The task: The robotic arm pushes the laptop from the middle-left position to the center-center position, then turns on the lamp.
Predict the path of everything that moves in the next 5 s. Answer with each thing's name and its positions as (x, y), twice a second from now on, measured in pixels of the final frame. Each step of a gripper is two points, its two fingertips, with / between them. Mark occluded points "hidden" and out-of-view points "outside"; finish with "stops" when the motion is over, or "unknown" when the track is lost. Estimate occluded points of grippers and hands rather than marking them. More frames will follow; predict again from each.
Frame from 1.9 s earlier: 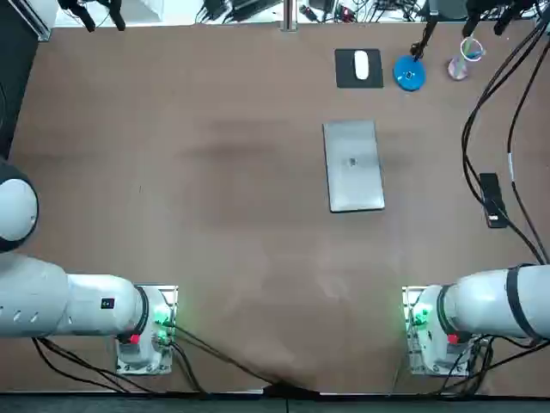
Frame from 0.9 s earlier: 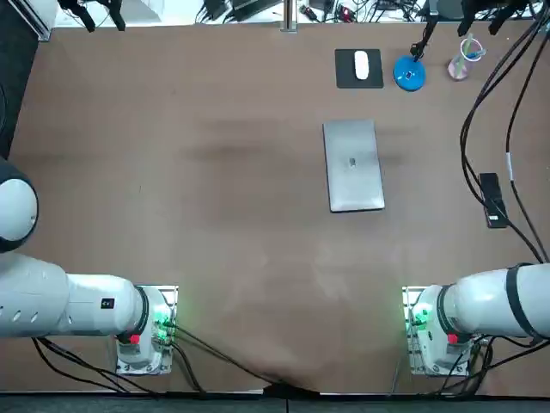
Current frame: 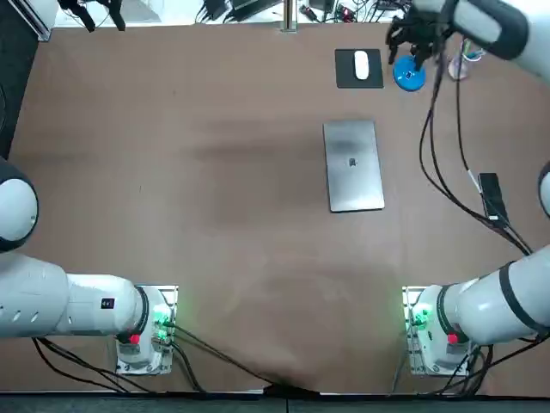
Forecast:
silver laptop: (353, 165) (353, 165) (353, 165) (353, 165) (353, 165) (353, 165) (353, 165) (358, 165) (369, 165) (377, 165) (386, 165)
right gripper: (391, 64)/(418, 70) (357, 84)/(378, 100) (337, 104)/(349, 125) (329, 121)/(334, 145) (327, 133)/(328, 158) (327, 139)/(327, 165) (327, 146)/(327, 171) (331, 149)/(331, 174) (341, 147)/(341, 172) (349, 147)/(349, 172) (357, 147)/(357, 172)

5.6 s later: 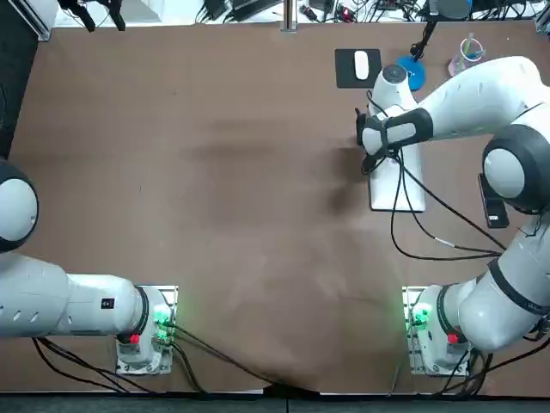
silver laptop: (395, 165) (403, 165) (408, 166) stops
right gripper: (366, 146)/(366, 171) (374, 146)/(374, 171) (380, 147)/(379, 172) (380, 142)/(381, 167) (374, 122)/(381, 146) (372, 96)/(383, 118) (379, 80)/(388, 96) (386, 74)/(393, 86) (392, 72)/(398, 80) (399, 71)/(403, 76) (405, 73)/(408, 76)

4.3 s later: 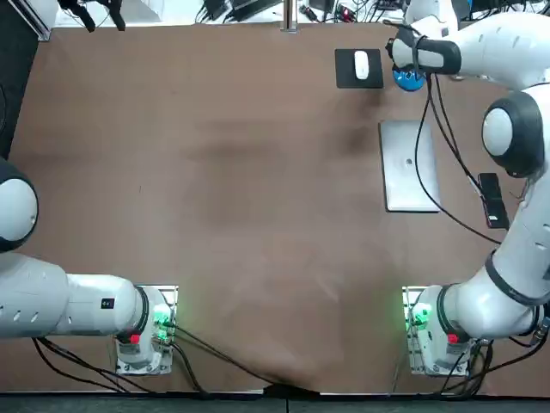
right gripper: (396, 71)/(400, 76) (404, 72)/(407, 76) (406, 73)/(409, 76) (407, 74)/(410, 76) (407, 74)/(410, 77) (408, 73)/(411, 76) (404, 71)/(406, 73) (398, 68)/(401, 70) (390, 63)/(395, 65) (389, 56)/(395, 57) (409, 43)/(418, 43)

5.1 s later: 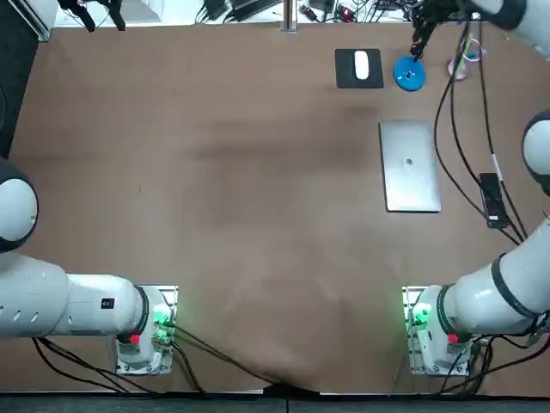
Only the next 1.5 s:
right gripper: (414, 40)/(425, 40) (428, 27)/(454, 24) (447, 26)/(477, 22) (457, 26)/(489, 24)

